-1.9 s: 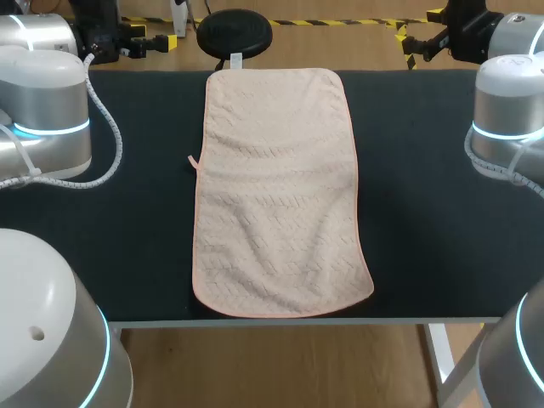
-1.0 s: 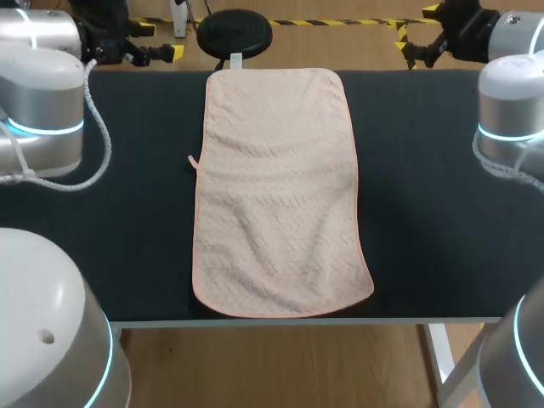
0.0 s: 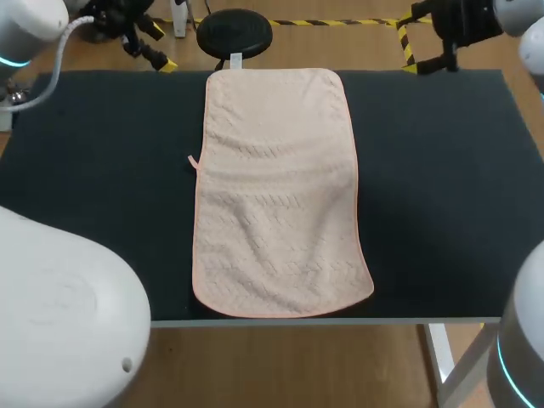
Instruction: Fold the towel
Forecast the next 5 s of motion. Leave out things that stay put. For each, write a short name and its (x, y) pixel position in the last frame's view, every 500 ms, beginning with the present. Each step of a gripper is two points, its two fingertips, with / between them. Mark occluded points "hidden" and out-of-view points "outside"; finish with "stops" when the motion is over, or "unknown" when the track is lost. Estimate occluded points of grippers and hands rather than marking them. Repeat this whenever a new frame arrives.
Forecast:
robot's left gripper: (164, 38)/(175, 66) (192, 59)/(193, 89) (209, 90)/(211, 115) (222, 118)/(224, 141) (223, 121)/(227, 142) (226, 129)/(226, 151) (225, 136)/(224, 158) (225, 144)/(223, 166) (226, 147)/(226, 168) (227, 153)/(227, 157) (225, 137)/(225, 137)
robot's right gripper: (401, 70)/(398, 28) (375, 88)/(370, 49) (360, 120)/(355, 84) (353, 147)/(347, 115) (345, 153)/(339, 122) (345, 156)/(340, 126) (338, 164)/(335, 135) (336, 165)/(334, 138) (336, 165)/(335, 144) (336, 154)/(336, 152) (337, 141)/(337, 141)

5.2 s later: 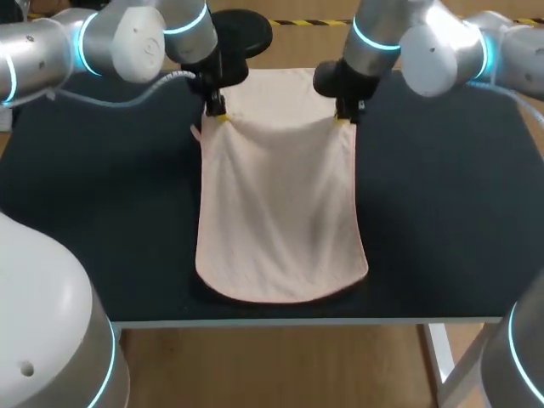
pink towel: (279, 186) (280, 133) (281, 62) (286, 49) (284, 93) (285, 133) (285, 138) stops
robot's left gripper: (226, 119)/(226, 119) (216, 42)/(216, 43) outside outside (222, 54)/(222, 55) (223, 105)/(223, 106) (229, 102)/(229, 103) (231, 101)/(232, 102) (224, 82)/(229, 98) (217, 90)/(213, 111) (200, 101)/(191, 123)
robot's right gripper: (337, 124)/(337, 124) (347, 47)/(347, 47) outside outside (355, 49)/(355, 48) (359, 106)/(358, 105) (350, 106)/(350, 106) (342, 107)/(342, 103) (344, 109)/(341, 83) (347, 115)/(346, 82) (350, 122)/(348, 89)

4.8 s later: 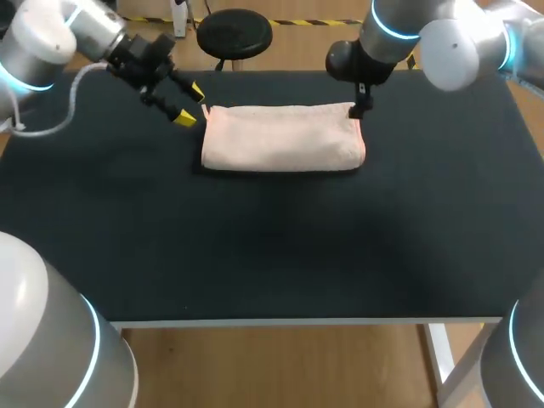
robot's right gripper: (348, 120)/(348, 87) (355, 122)/(351, 89) (355, 121)/(351, 88) (339, 113)/(351, 82) (347, 116)/(373, 98) (345, 122)/(374, 121) (338, 119)/(363, 136) (335, 122)/(359, 140) (329, 123)/(352, 139) (327, 124)/(346, 137) (326, 119)/(329, 121)

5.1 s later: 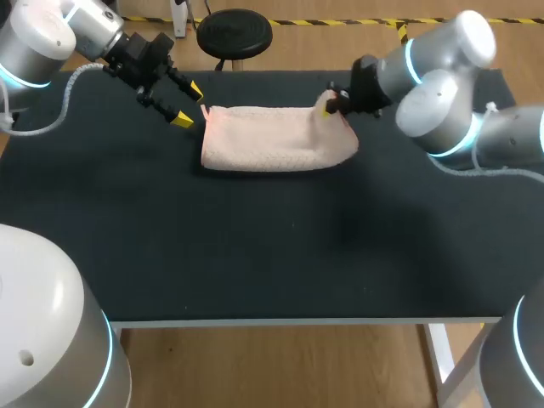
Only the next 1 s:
pink towel: (280, 137) (253, 134) (245, 134)
robot's right gripper: (320, 116)/(321, 116) (258, 104)/(259, 104) (216, 116)/(218, 117)

